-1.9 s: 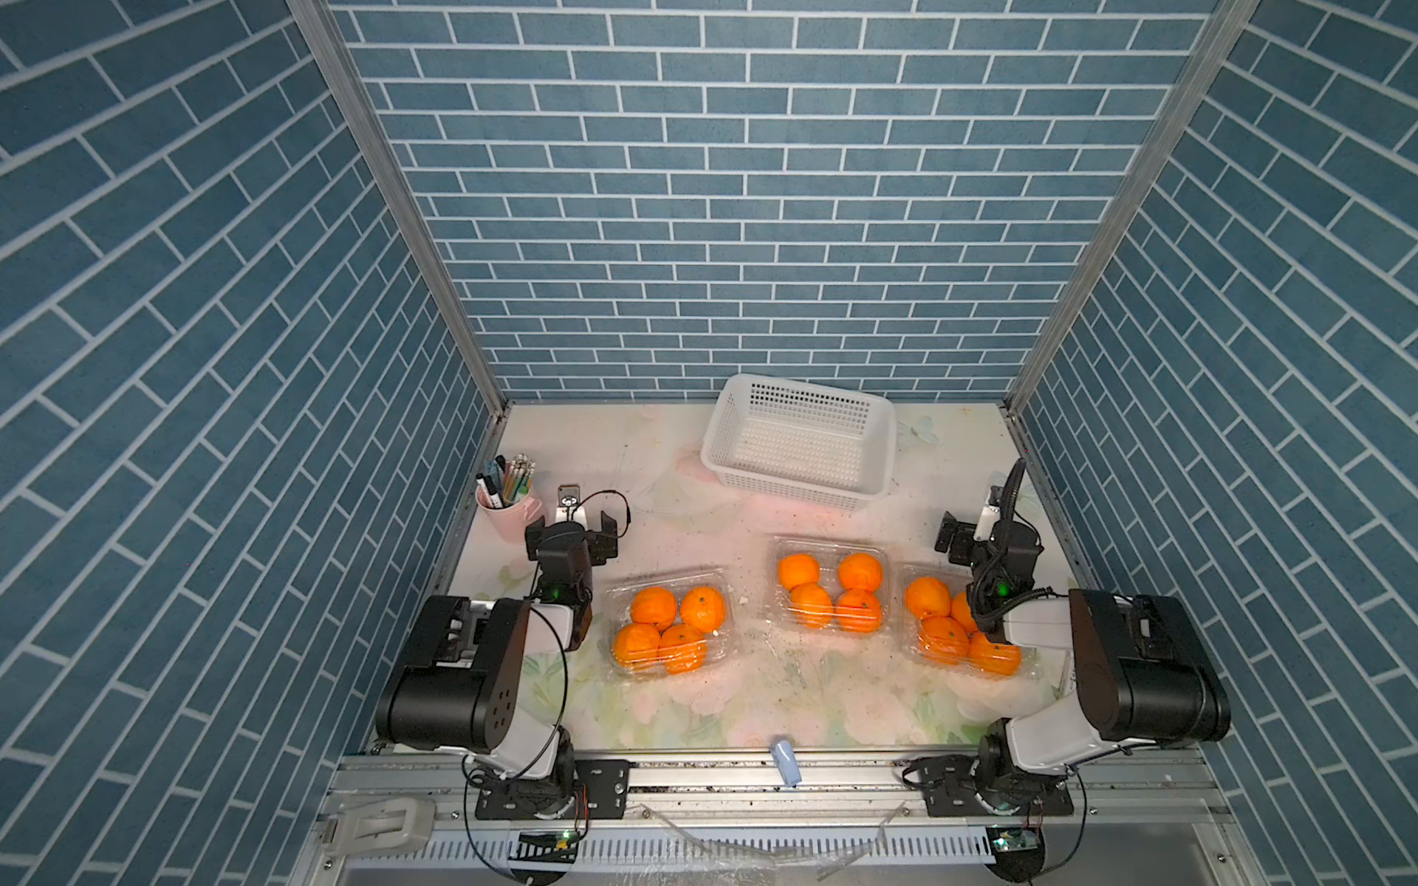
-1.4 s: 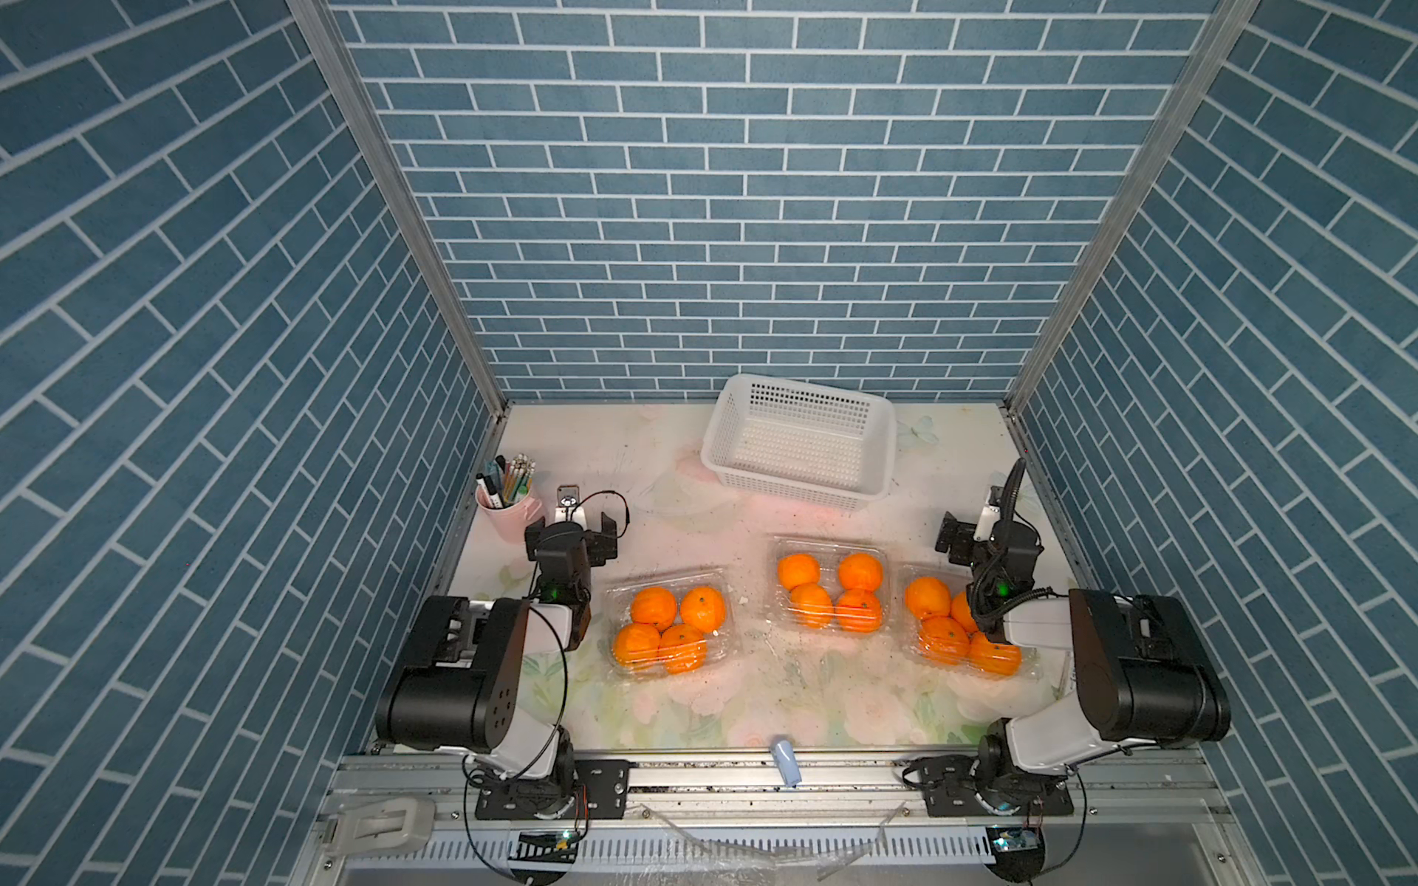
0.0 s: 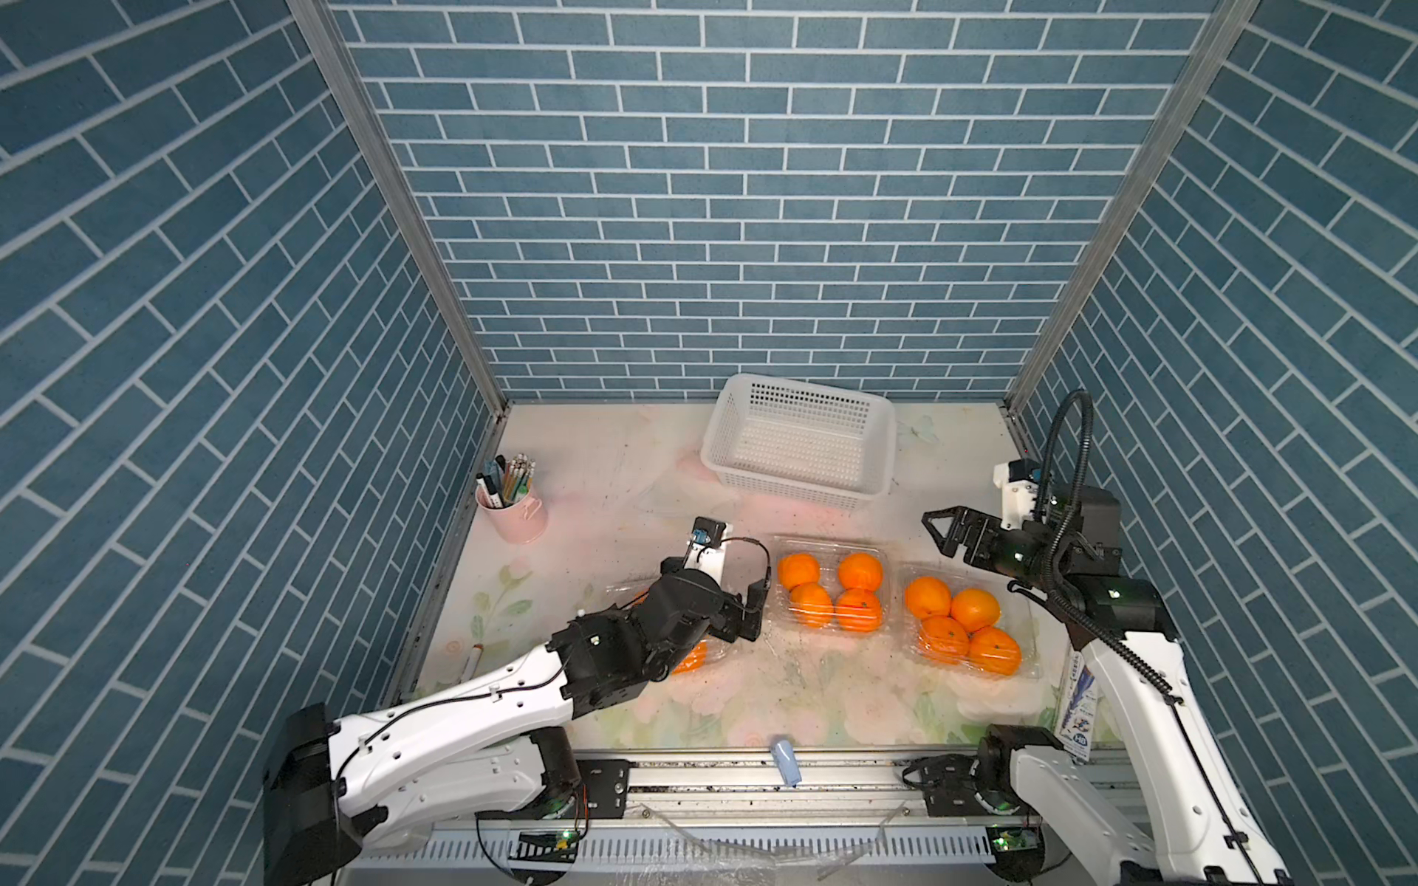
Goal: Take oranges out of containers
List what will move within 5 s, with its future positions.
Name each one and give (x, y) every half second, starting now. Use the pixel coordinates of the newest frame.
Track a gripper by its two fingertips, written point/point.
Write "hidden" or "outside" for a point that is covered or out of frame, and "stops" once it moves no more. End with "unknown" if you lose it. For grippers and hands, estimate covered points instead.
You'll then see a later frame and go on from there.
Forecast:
clear clamshell container: (671, 625) (671, 625) (671, 625) (678, 610) (694, 572) (707, 543) stops
orange: (682, 647) (682, 647) (682, 647) (686, 632) (694, 595) (700, 565) stops
orange: hidden hidden hidden (708, 597) (724, 573) (736, 554) (736, 554) (736, 554) (736, 554) (736, 554) hidden
orange: (654, 607) (654, 607) (654, 607) (663, 592) (687, 555) (707, 525) hidden hidden hidden hidden (716, 514)
orange: hidden hidden hidden (645, 627) (662, 576) (676, 536) (676, 536) (676, 536) hidden hidden hidden
robot's left gripper: (710, 562)/(769, 583) (714, 652)/(772, 658) (639, 686)/(697, 670) (605, 689)/(655, 665) (609, 643)/(656, 618) (625, 588)/(671, 563) (596, 621)/(637, 585) (601, 628)/(639, 590) (603, 625)/(641, 588) (607, 624)/(642, 588) (623, 604)/(650, 572)
robot's right gripper: (925, 517)/(967, 531) (859, 551)/(901, 544) (805, 579)/(843, 548) (762, 580)/(796, 541) (730, 571)/(762, 532) (713, 542)/(750, 505) (684, 542)/(719, 503) (673, 563)/(707, 520) (667, 564)/(700, 520) (676, 555)/(704, 516) (676, 544)/(687, 528)

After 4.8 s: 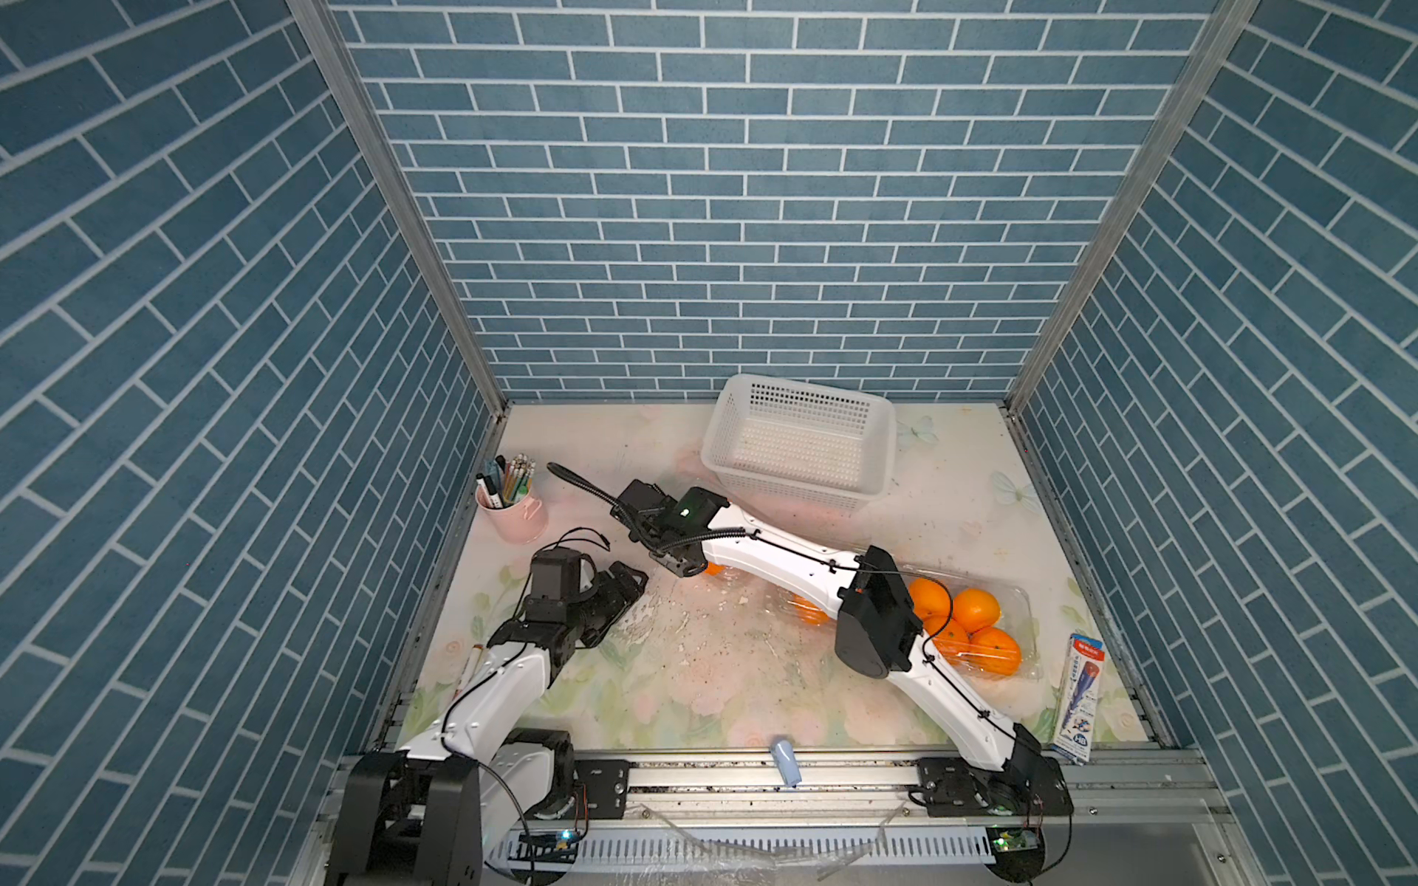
orange: hidden (716, 514) (718, 513) (721, 511) (722, 509) (728, 504) (740, 498) hidden hidden hidden (707, 525)
robot's left gripper: (617, 610)/(646, 577) (631, 592)/(655, 562) (635, 589)/(657, 560) (633, 588)/(656, 559) (631, 589)/(655, 560) (640, 572)/(663, 544) (659, 560)/(681, 533) (667, 556)/(686, 530) (659, 564)/(679, 539) (648, 578)/(668, 557) (628, 583)/(657, 559)
robot's right gripper: (677, 549)/(693, 524) (678, 538)/(685, 528) (675, 535)/(699, 501) (676, 541)/(702, 505) (685, 532)/(702, 509) (689, 516)/(689, 515) (701, 511)/(702, 510) (694, 509)/(695, 508) (682, 512)/(683, 511) (689, 506)/(696, 497) (725, 486)/(745, 461)

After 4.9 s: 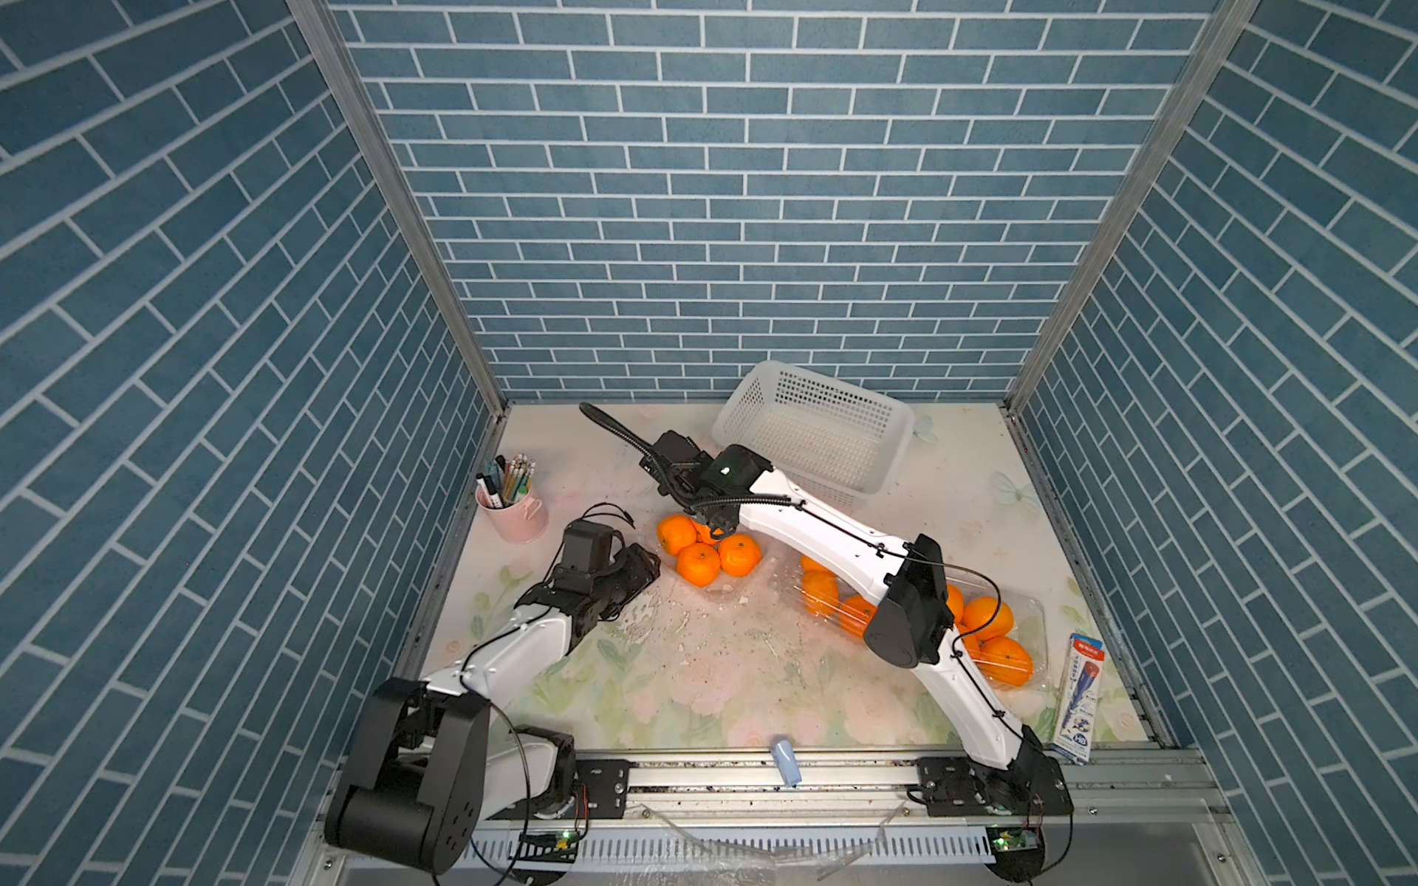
clear clamshell container: (713, 529) (720, 521) (724, 516) (724, 516) (724, 516) (724, 516) (727, 517) (742, 522) (715, 521) (680, 519) (674, 522)
orange: (738, 554) (738, 554) (738, 554) (738, 554) (738, 554) (738, 554) (741, 554) (760, 558) (742, 549) (714, 535) (709, 532)
orange: (707, 525) (707, 525) (707, 525) (707, 525) (707, 525) (707, 525) (709, 526) (723, 533) (701, 538) (673, 536) (667, 536)
orange: (676, 536) (676, 536) (676, 536) (676, 536) (676, 536) (676, 536) (678, 538) (692, 550) (677, 562) (657, 568) (654, 569)
robot's left gripper: (634, 583)/(659, 560) (621, 553)/(662, 534) (655, 488)/(698, 484) (676, 450)/(706, 450) (692, 455)/(714, 453) (695, 453)/(710, 450) (706, 457)/(716, 456) (709, 470)/(710, 470) (651, 485)/(652, 485) (615, 497)/(617, 497) (581, 507)/(620, 491)
robot's right gripper: (716, 491)/(734, 468) (775, 482)/(802, 456) (834, 505)/(871, 490) (846, 520)/(892, 509) (846, 522)/(891, 511) (843, 525)/(886, 514) (842, 526)/(884, 516) (841, 527)/(882, 517) (814, 495)/(854, 482) (772, 459)/(810, 444) (748, 468)/(774, 440)

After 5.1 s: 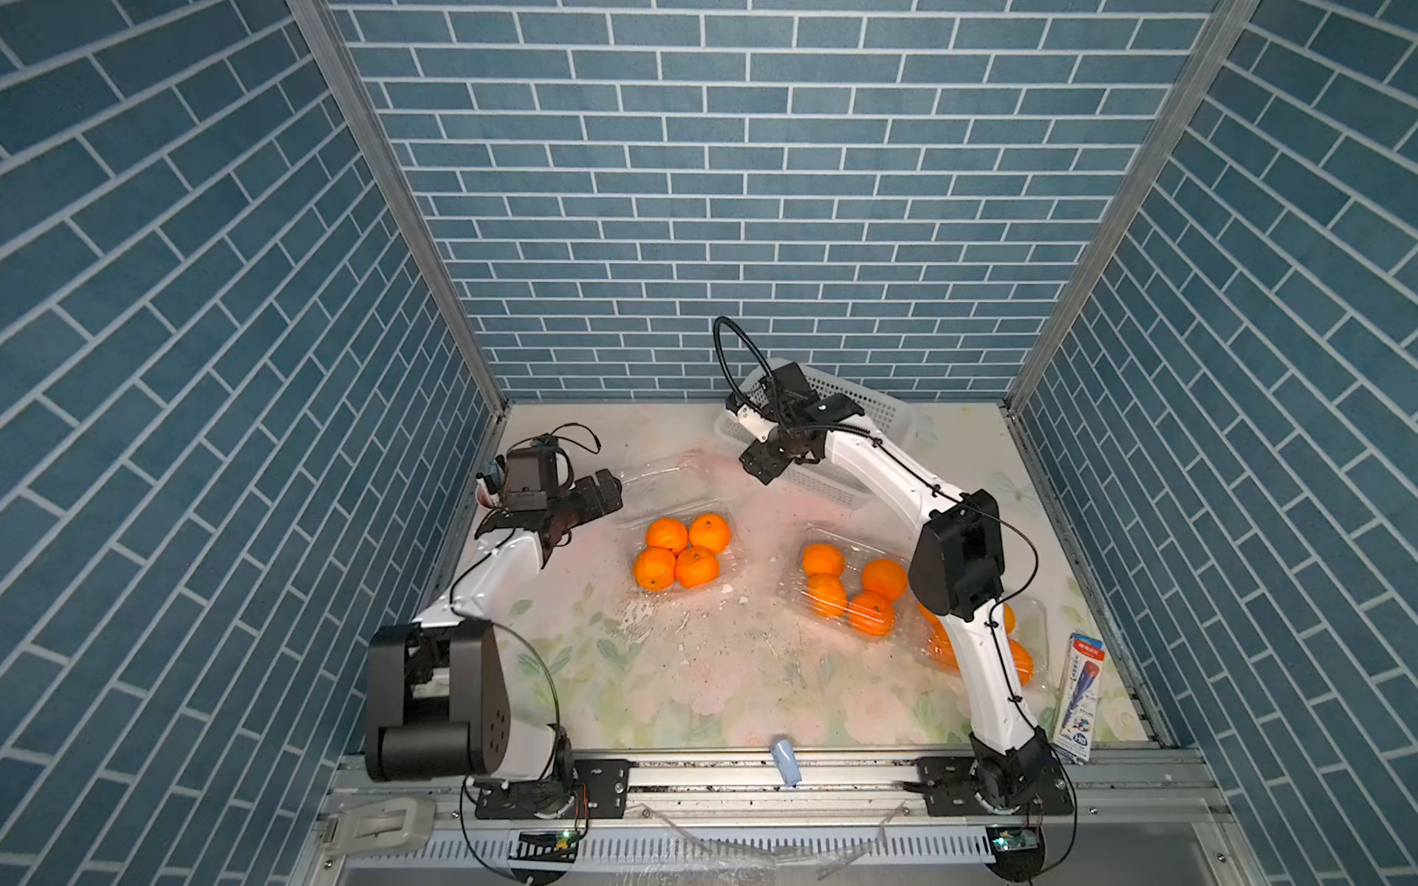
clear clamshell of oranges: (853, 587) (853, 587) (856, 592) (866, 612) stops
white plastic basket: (815, 430) (818, 436) (833, 458) (840, 474) stops
robot's left gripper: (574, 503)/(619, 485) (576, 515)/(621, 494) (590, 534)/(635, 512) (595, 538)/(641, 518) (581, 566)/(633, 546) (553, 576)/(610, 553) stops
robot's right gripper: (746, 469)/(772, 439) (754, 470)/(766, 453) (792, 518)/(796, 510) (799, 549)/(806, 532) (774, 496)/(802, 478) (717, 528)/(758, 522) (688, 551)/(728, 541) (678, 566)/(717, 553) (677, 575)/(715, 559) (679, 576)/(711, 561) (682, 564)/(714, 549)

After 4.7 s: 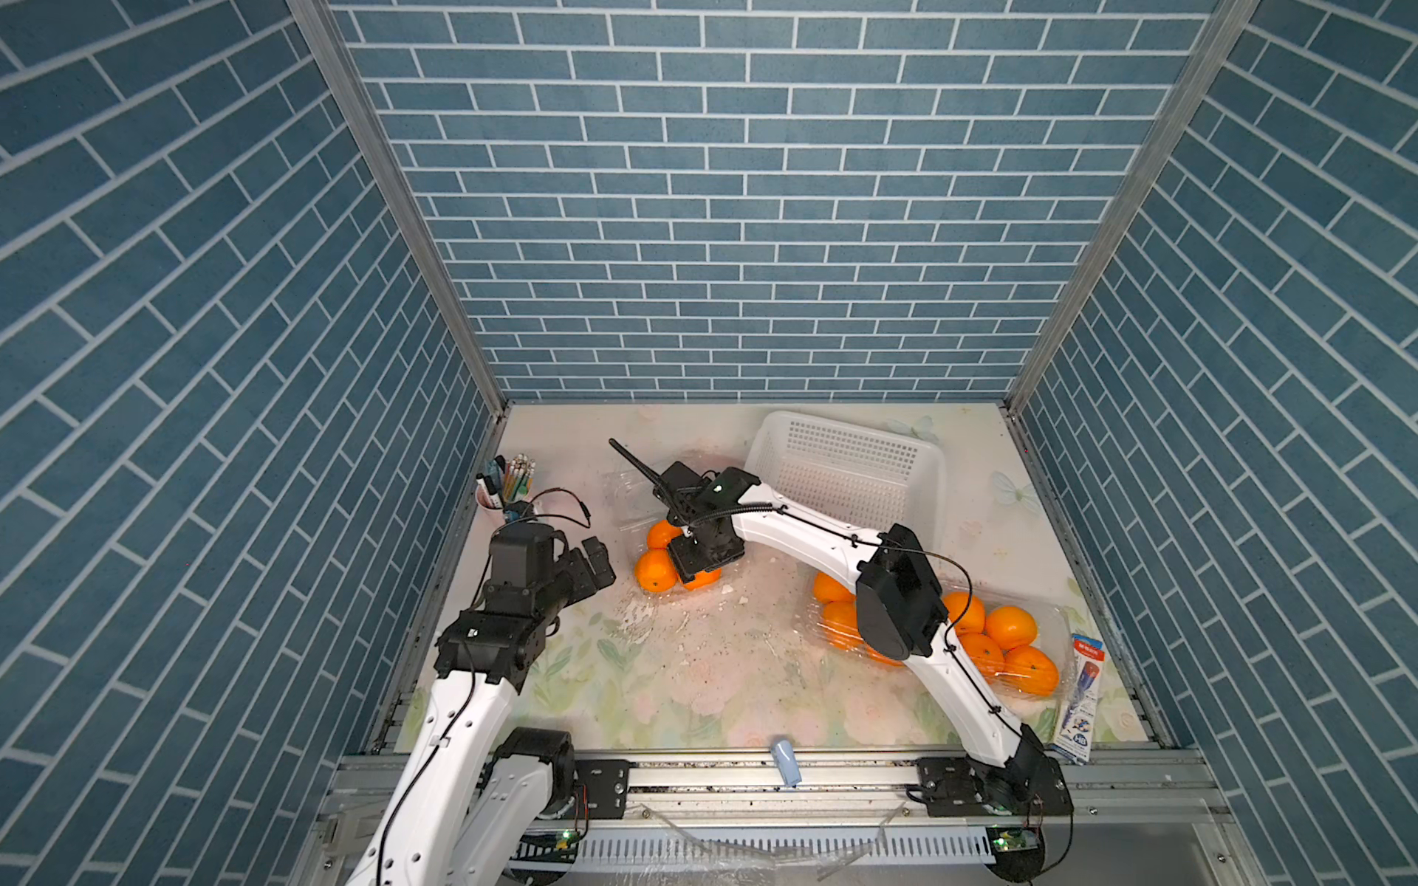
orange: (700, 569) (708, 542) hidden (837, 454) hidden hidden hidden (831, 483) stops
robot's right gripper: (680, 576)/(712, 562) (685, 542)/(718, 525) (782, 494)/(816, 483) (824, 461)/(857, 460) (822, 459)/(853, 461) (818, 472)/(848, 474) (816, 470)/(849, 472) (809, 473)/(856, 474) (808, 444)/(852, 447) (739, 499)/(778, 487) (695, 553)/(731, 538)

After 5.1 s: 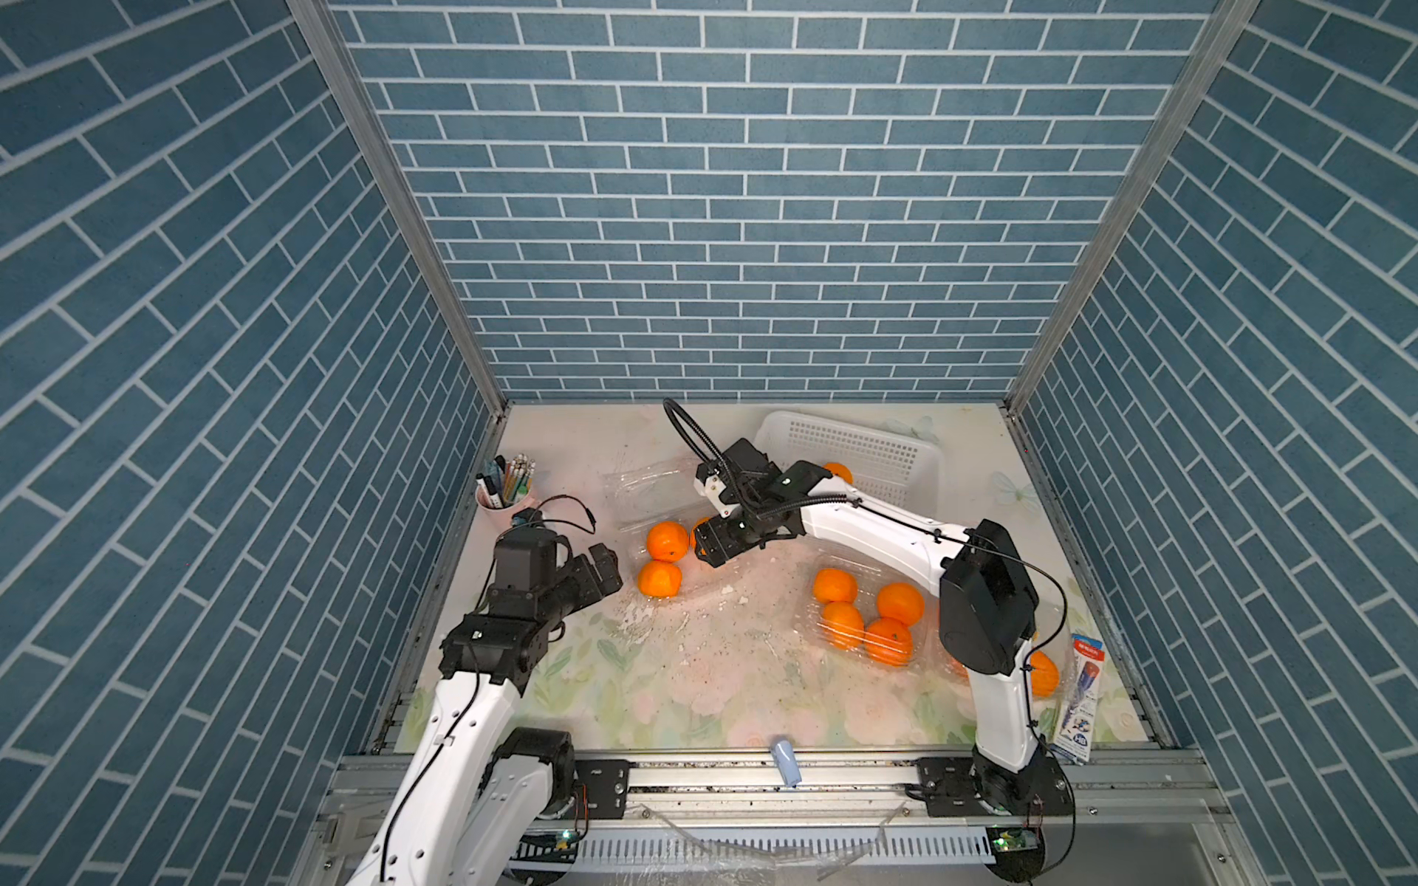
orange: (711, 536) (711, 536) (713, 539) (713, 540) (717, 530) (727, 503) (736, 477) (776, 473) (825, 475) (873, 476) (875, 478)
robot's right gripper: (698, 554)/(732, 535) (691, 550)/(715, 517) (691, 552)/(713, 517) (696, 552)/(717, 517) (696, 554)/(714, 522) (698, 553)/(714, 523) (718, 494)/(740, 463) (840, 474)/(872, 461) (864, 468)/(896, 463) stops

